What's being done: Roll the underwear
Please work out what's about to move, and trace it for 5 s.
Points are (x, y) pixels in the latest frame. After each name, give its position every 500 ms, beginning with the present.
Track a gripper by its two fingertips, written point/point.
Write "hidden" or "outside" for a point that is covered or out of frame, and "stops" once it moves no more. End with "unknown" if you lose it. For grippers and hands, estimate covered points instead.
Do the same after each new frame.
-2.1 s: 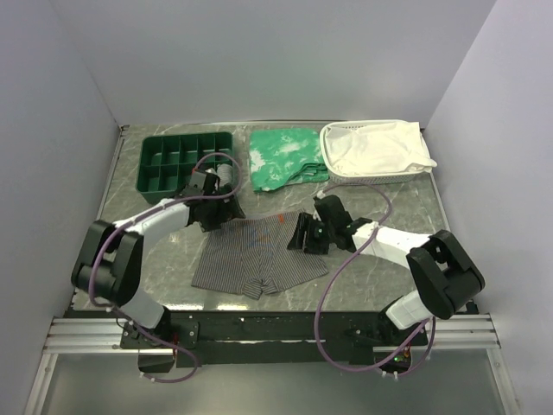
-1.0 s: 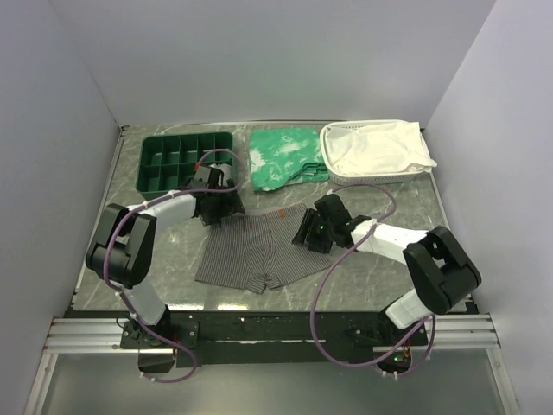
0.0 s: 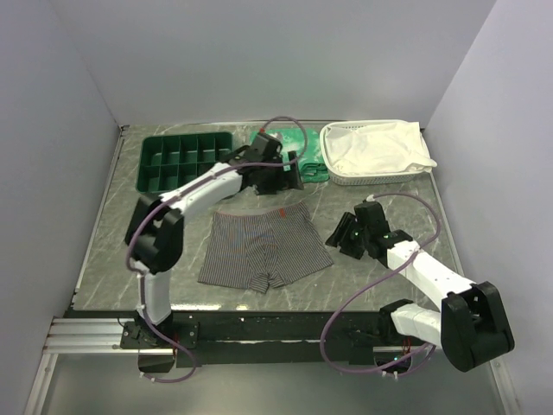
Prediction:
robot's left gripper: (276, 192)/(302, 187) (297, 197)/(321, 190) (301, 203)/(321, 196) (301, 207)/(317, 202) (298, 208)/(311, 205) (299, 207)/(310, 205) (302, 207)/(307, 206) (306, 206)/(307, 206) (310, 206)/(311, 206) (310, 203)/(311, 203) (307, 199)/(308, 199)
robot's right gripper: (327, 242)/(339, 249) (330, 248)/(340, 255) (328, 246)/(338, 253) (325, 246)/(335, 252) (323, 246)/(332, 252) (324, 249)/(330, 253) (323, 253)/(326, 255) (326, 259)/(326, 259) (327, 252)/(327, 252) (326, 251)/(326, 251) (310, 249)/(310, 249)

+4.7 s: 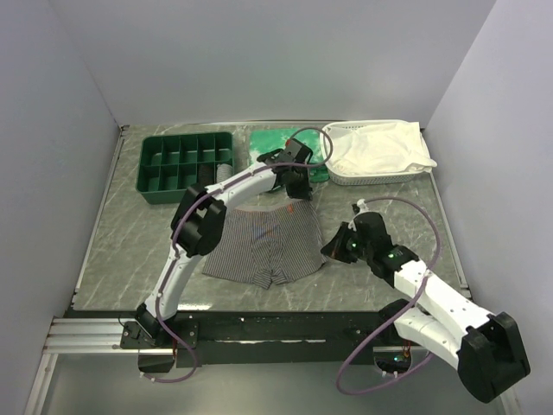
grey striped underwear: (266, 244) (259, 245) (251, 243) (244, 246) (241, 246) (241, 245) (241, 244) (241, 244) (241, 244) (245, 247) (253, 253)
robot's left gripper: (311, 199)/(311, 199) (300, 198)/(300, 198) (269, 195)/(269, 195) (239, 197)/(239, 197) (227, 198)/(227, 198) (225, 203)/(225, 203) (214, 207)/(231, 199) (207, 195)/(228, 186) (200, 224)/(221, 213) (198, 231)/(219, 221) (200, 238)/(222, 228)
robot's right gripper: (322, 250)/(322, 250) (303, 246)/(303, 246) (269, 249)/(269, 249) (236, 252)/(236, 252) (224, 256)/(224, 256) (218, 259)/(218, 259) (214, 257)/(222, 256) (255, 254)/(257, 254) (259, 268)/(259, 268) (269, 281)/(269, 281) (295, 285)/(295, 285)

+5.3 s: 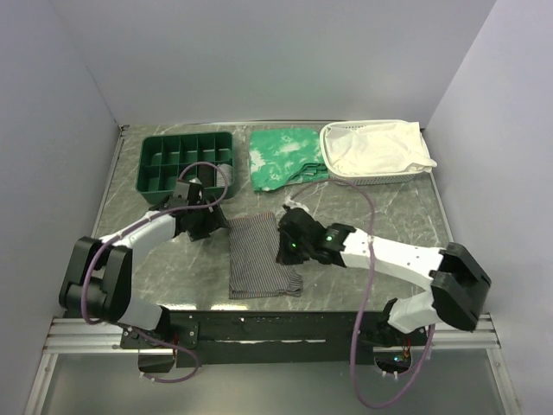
robot's left gripper: (210, 235)/(229, 225) (220, 226)/(231, 220) (228, 224)/(235, 219) (231, 221)/(234, 219) (231, 215)/(237, 212) (219, 203)/(230, 197) (238, 251)/(241, 250) (244, 276)/(245, 276) (236, 288)/(237, 288) (233, 291)/(234, 291) (227, 258)/(253, 248)
robot's right gripper: (277, 260)/(277, 260) (261, 269)/(261, 269) (259, 272)/(259, 272) (269, 286)/(269, 286) (267, 287)/(267, 287) (259, 249)/(262, 248) (256, 228)/(256, 228) (253, 234)/(253, 234) (255, 233)/(255, 233) (254, 227)/(254, 227) (258, 215)/(263, 215)

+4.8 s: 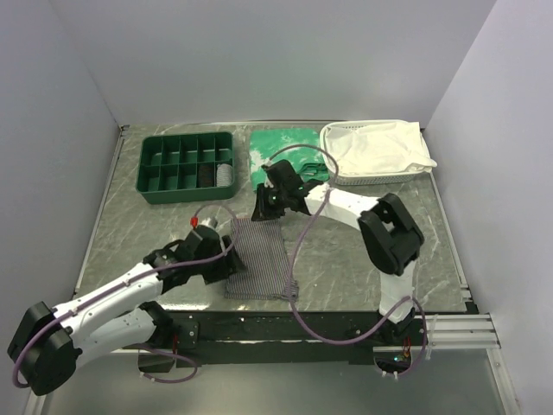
robot's left gripper: (228, 275)/(246, 268) (213, 241)/(238, 229) (209, 230)/(234, 218) (207, 232)/(232, 220) (209, 229)/(233, 217) (213, 229)/(237, 218) (223, 227)/(244, 217) (228, 228)/(247, 218) (228, 228)/(242, 220) (227, 229)/(236, 223) (230, 226)/(236, 223)
robot's right gripper: (253, 219)/(256, 219) (276, 247)/(277, 247) (277, 256)/(277, 256) (274, 261)/(274, 261) (280, 265)/(280, 265) (280, 278)/(280, 278) (284, 280)/(284, 280) (290, 272)/(290, 272) stops

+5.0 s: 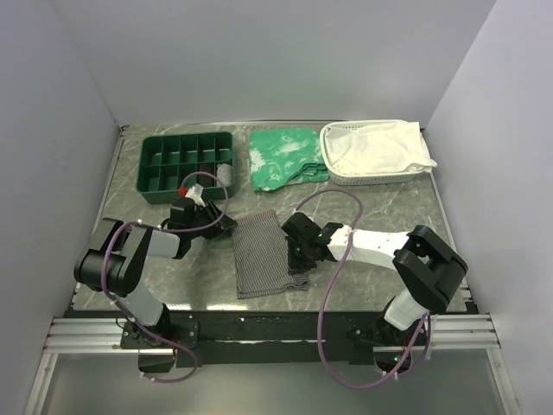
robot's left gripper: (230, 226)/(236, 223) (232, 228)/(234, 226) (231, 227)/(232, 226) (229, 224)/(230, 223) (229, 224)/(230, 223) (229, 223)/(230, 222) (229, 223)/(230, 222) (229, 223)/(231, 222) (230, 223)/(231, 222) (229, 223)/(231, 222) (219, 227)/(220, 226)
robot's right gripper: (290, 271)/(290, 271) (288, 266)/(290, 266) (260, 270)/(267, 268) (250, 282)/(261, 277) (243, 290)/(251, 285) (235, 292)/(243, 286) (231, 293)/(238, 287) (232, 293)/(239, 286) (233, 292)/(238, 287) (236, 288)/(236, 288) (246, 281)/(246, 281)

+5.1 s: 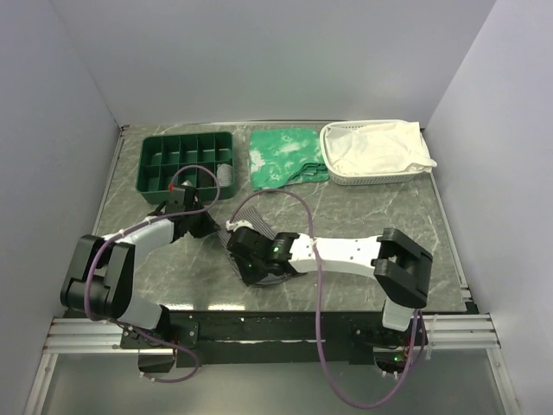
robot's left gripper: (217, 228)/(219, 227) (212, 224)/(214, 223) (213, 221)/(214, 220) (229, 210)/(231, 209) (244, 205)/(246, 205) (251, 205)/(253, 204) (255, 205)/(256, 205) (251, 203)/(262, 199) (246, 196)/(267, 188) (230, 202)/(252, 194) (228, 206)/(250, 197)
robot's right gripper: (245, 280)/(245, 280) (247, 286)/(247, 286) (248, 285)/(248, 285) (262, 275)/(262, 275) (270, 273)/(270, 273) (277, 270)/(277, 270) (281, 271)/(281, 271) (282, 263)/(292, 265) (285, 255)/(296, 256) (274, 253)/(283, 253) (278, 258)/(278, 258)

